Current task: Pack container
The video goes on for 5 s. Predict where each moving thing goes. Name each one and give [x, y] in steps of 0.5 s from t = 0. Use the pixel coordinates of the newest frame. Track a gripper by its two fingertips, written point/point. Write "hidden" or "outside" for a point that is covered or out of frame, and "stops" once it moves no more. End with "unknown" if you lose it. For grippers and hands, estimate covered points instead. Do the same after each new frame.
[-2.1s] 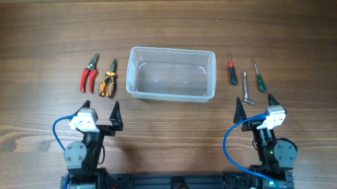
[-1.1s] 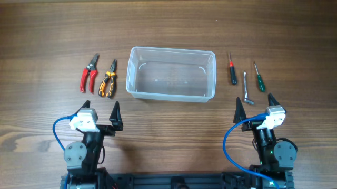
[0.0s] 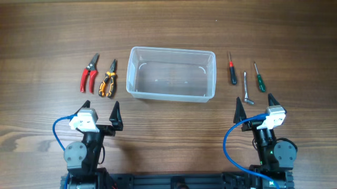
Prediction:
silver socket wrench: [247, 89] [247, 89] [247, 89] [247, 89] [247, 89] [247, 89] [247, 89] [248, 89] [253, 71] [260, 50] hidden
robot's right gripper: [239, 98]/[267, 94] [250, 61]/[280, 62] [243, 39]/[269, 39] [254, 56]/[264, 55] [249, 72]/[255, 72] [244, 89]/[249, 89] [242, 84]/[248, 84] [244, 87]/[246, 87] [248, 83]/[248, 83] [220, 33]/[221, 33] [170, 61]/[170, 60]

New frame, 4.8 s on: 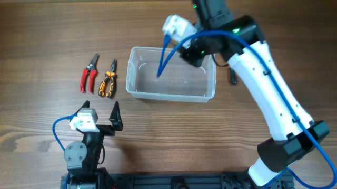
red and black screwdriver: [232, 70] [232, 70] [232, 70] [232, 70] [232, 70] [232, 70] [233, 70] [233, 70] [234, 68] [232, 52] [212, 31]
robot's right gripper: [178, 51]/[178, 50] [173, 82]/[173, 82] [170, 95]/[175, 81] [173, 50]/[185, 38] [242, 38]/[251, 37] [233, 61]/[237, 61] [232, 61]/[238, 60] [228, 76]/[237, 75] [233, 75]/[235, 75] [237, 51]/[239, 51] [203, 43]/[205, 42]

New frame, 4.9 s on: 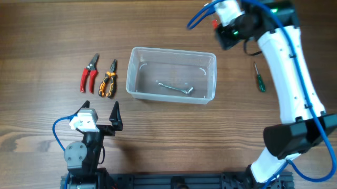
red and black screwdriver: [217, 27] [193, 50] [168, 72] [172, 73] stops
robot's right gripper: [216, 37]/[219, 35] [173, 69]/[174, 66] [172, 77]/[173, 74] [176, 78]/[178, 72] [176, 79]/[181, 73] [233, 58]/[243, 55] [260, 71]/[271, 70] [261, 78]/[271, 78] [259, 78]/[269, 77] [255, 82]/[265, 81] [258, 83]/[260, 83]

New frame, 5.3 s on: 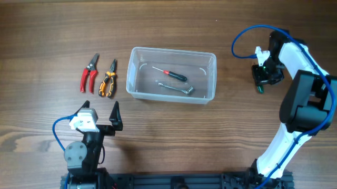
green screwdriver: [259, 80] [254, 35] [182, 71] [178, 80] stops
robot's left gripper: [89, 101]/[116, 102] [89, 101]/[116, 102] [89, 101]/[116, 102] [89, 101]/[116, 102] [89, 101]/[116, 102] [89, 101]/[116, 102] [89, 101]/[116, 102] [86, 101]/[114, 101] [80, 73]/[109, 73] [84, 69]/[112, 70] [99, 83]/[116, 83]
robot's right gripper: [258, 83]/[259, 83] [249, 36]/[251, 35] [188, 76]/[188, 74] [182, 85]/[182, 84] [178, 92]/[183, 78] [191, 33]/[211, 19] [266, 30]/[299, 31] stops

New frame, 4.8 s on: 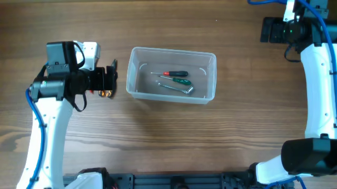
orange and black pliers: [108, 80] [108, 80] [108, 80] [108, 80] [108, 79] [109, 38] [158, 53] [170, 77] [170, 85] stops
robot's left gripper: [92, 74]/[116, 75] [104, 92]/[117, 91] [103, 82]/[116, 83] [108, 86]/[120, 87] [113, 85]/[114, 85] [102, 36]/[102, 36] [169, 58]/[169, 59] [167, 83]/[167, 83] [167, 84]/[168, 90] [162, 46]/[166, 54] [69, 51]/[79, 52]

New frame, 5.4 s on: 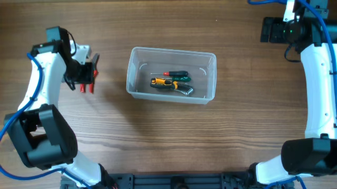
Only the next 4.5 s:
red-handled snips: [90, 75] [89, 75] [88, 75] [87, 75] [87, 75] [88, 75] [89, 75] [99, 54] [162, 40] [183, 76]
robot's left gripper: [87, 80]/[94, 80] [91, 78]/[98, 79] [93, 85]/[99, 85] [95, 78]/[101, 79] [85, 74]/[92, 77] [87, 79]/[94, 82] [92, 82]/[93, 82] [84, 59]/[85, 59] [158, 45]/[158, 45] [172, 78]/[172, 78]

